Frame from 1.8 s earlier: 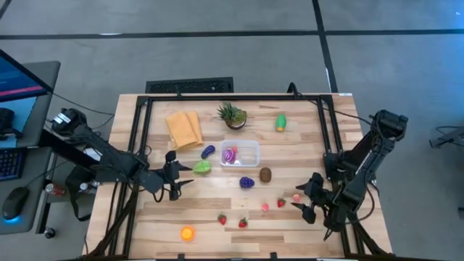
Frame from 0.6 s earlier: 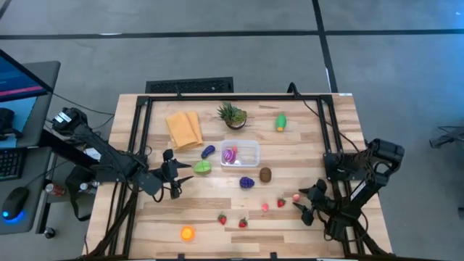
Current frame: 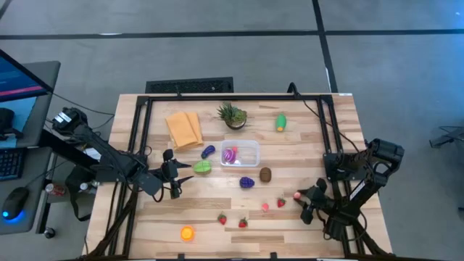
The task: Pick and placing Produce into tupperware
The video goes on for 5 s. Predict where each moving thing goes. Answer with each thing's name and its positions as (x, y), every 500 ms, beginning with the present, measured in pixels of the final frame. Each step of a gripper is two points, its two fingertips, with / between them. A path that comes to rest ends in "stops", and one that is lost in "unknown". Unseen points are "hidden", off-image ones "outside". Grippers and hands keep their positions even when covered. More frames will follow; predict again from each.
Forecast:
small pink toy produce: (297, 196) (297, 195) (296, 192) (292, 183) (289, 174) (285, 169) (276, 163) (264, 156) (254, 152) (247, 148) (245, 147)
robot's right gripper: (294, 199)/(297, 192) (294, 197)/(296, 194) (294, 194)/(296, 190) (289, 185)/(291, 180) (286, 175)/(288, 171) (283, 170)/(285, 165) (273, 166)/(274, 161) (262, 158)/(263, 153) (253, 153)/(253, 148) (243, 152)/(244, 147) (243, 150)/(243, 145)

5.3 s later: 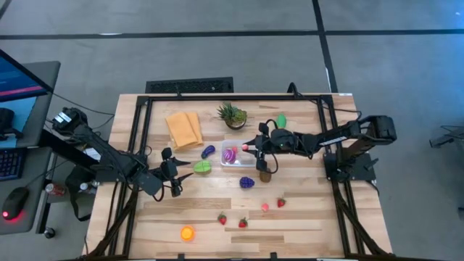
robot's right gripper: (243, 150)/(243, 145) (241, 148)/(241, 143) (243, 150)/(244, 145) (248, 153)/(249, 148) (246, 153)/(247, 149) (246, 154)/(247, 149) (246, 157)/(247, 146) (247, 158)/(248, 145) (256, 171)/(254, 158) (260, 172)/(260, 159) (273, 172)/(272, 158)

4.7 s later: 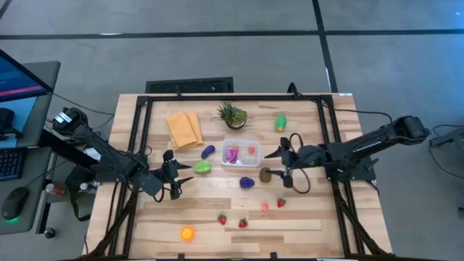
robot's left gripper: (192, 167)/(194, 177) (192, 167)/(194, 177) (194, 167)/(195, 176) (195, 173)/(196, 183) (194, 169)/(195, 178) (196, 161)/(198, 170) (198, 158)/(201, 170) stops
robot's right gripper: (265, 171)/(265, 158) (278, 174)/(276, 160) stops

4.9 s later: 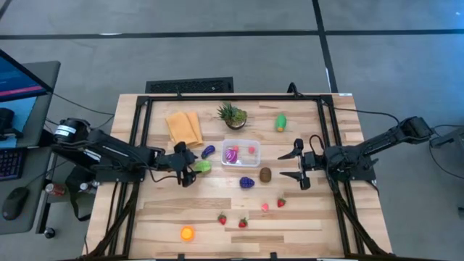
light green toy cabbage: (202, 167) (202, 167) (202, 167) (203, 167) (203, 167) (205, 167) (208, 165) (217, 160) (229, 156) (238, 154) (247, 153)
robot's left gripper: (199, 158)/(202, 171) (202, 161)/(205, 174) (203, 162)/(206, 173) (203, 163)/(205, 172) (204, 164)/(205, 172) (206, 163)/(208, 171) (210, 161)/(211, 169) (220, 155)/(221, 165) (237, 151)/(237, 161) (250, 148)/(249, 157) (251, 149)/(250, 157)

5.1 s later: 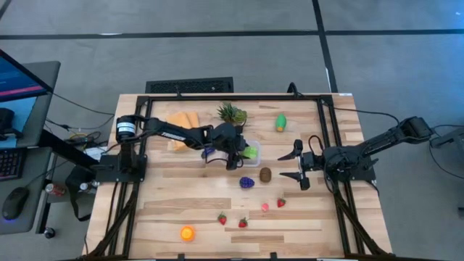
robot's left gripper: (251, 149)/(250, 157) (252, 150)/(250, 159) (251, 153)/(250, 162) (251, 151)/(250, 159) (251, 151)/(250, 159) (251, 151)/(250, 159) (251, 147)/(250, 160) (254, 146)/(253, 159) (247, 148)/(245, 161) (229, 147)/(227, 159) (211, 138)/(211, 151)
robot's right gripper: (279, 173)/(277, 160) (279, 173)/(277, 160) (279, 173)/(277, 160) (279, 173)/(277, 160) (279, 173)/(277, 160) (279, 173)/(277, 160) (279, 173)/(277, 160) (279, 173)/(277, 160) (277, 163)/(279, 150) stops

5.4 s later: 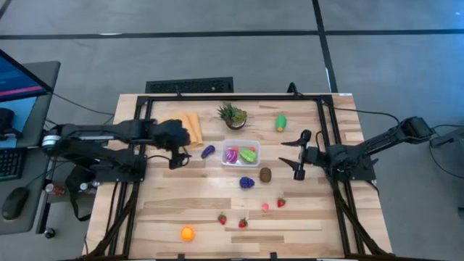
robot's left gripper: (191, 142)/(191, 155) (188, 141)/(189, 155) (191, 137)/(195, 149) (199, 141)/(203, 153) (204, 138)/(207, 151) (203, 137)/(207, 150) (203, 137)/(207, 150) (205, 135)/(209, 147) stops
robot's right gripper: (278, 157)/(281, 144) (284, 118)/(293, 110) (274, 104)/(284, 97) (277, 101)/(288, 97) (277, 105)/(287, 101) (275, 111)/(284, 106) (275, 111)/(285, 106) (274, 112)/(283, 107) (271, 116)/(279, 110) (270, 111)/(279, 104) (272, 110)/(281, 103)

